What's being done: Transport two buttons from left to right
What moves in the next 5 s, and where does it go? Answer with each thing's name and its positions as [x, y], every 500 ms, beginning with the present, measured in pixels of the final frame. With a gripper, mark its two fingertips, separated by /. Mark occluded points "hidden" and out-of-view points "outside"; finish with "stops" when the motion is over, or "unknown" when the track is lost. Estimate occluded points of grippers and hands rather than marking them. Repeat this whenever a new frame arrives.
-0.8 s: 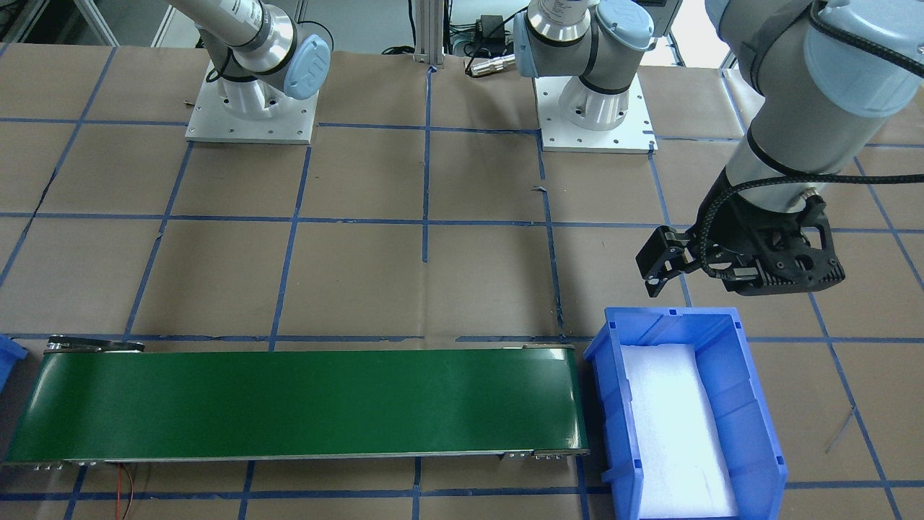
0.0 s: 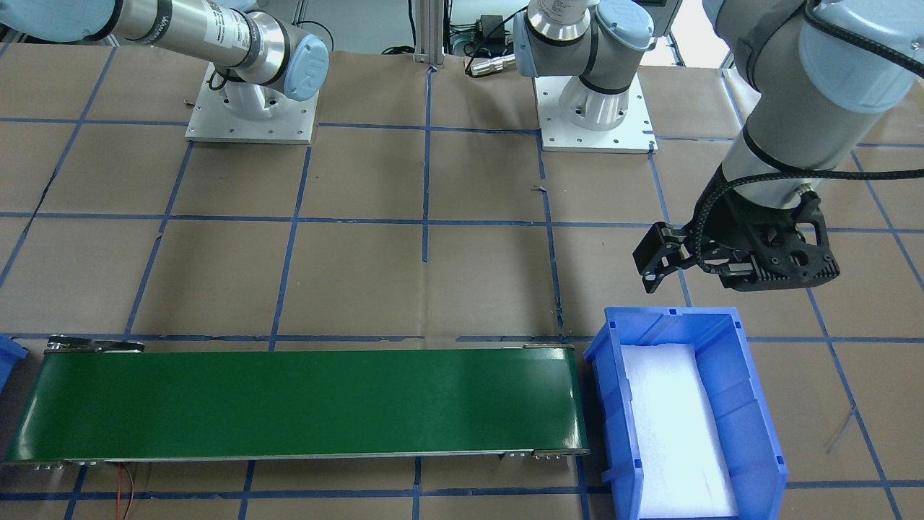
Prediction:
robot's right gripper: outside outside outside outside outside outside outside outside outside [32, 451]/outside [180, 357]/[105, 370]

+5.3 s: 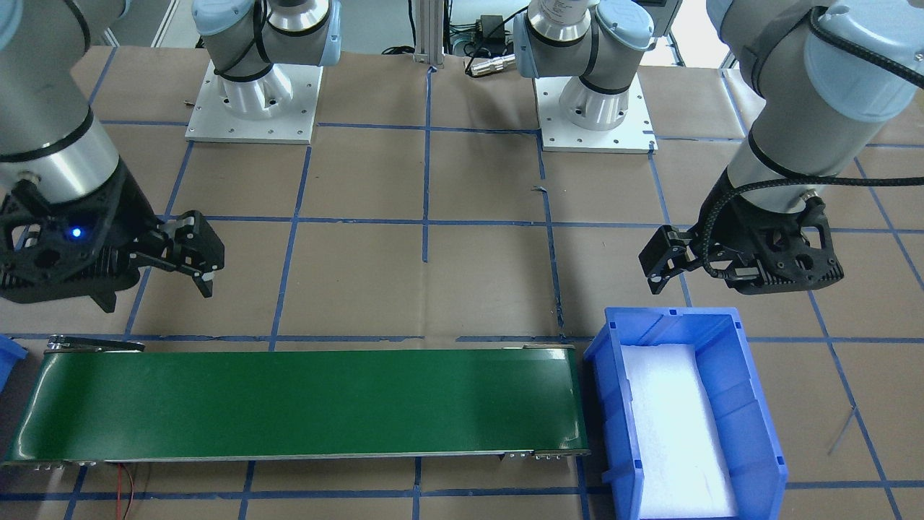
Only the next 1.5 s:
robot's right gripper: [206, 294]/[117, 308] [227, 228]/[144, 232] [234, 213]/[156, 213] [234, 212]/[156, 213]

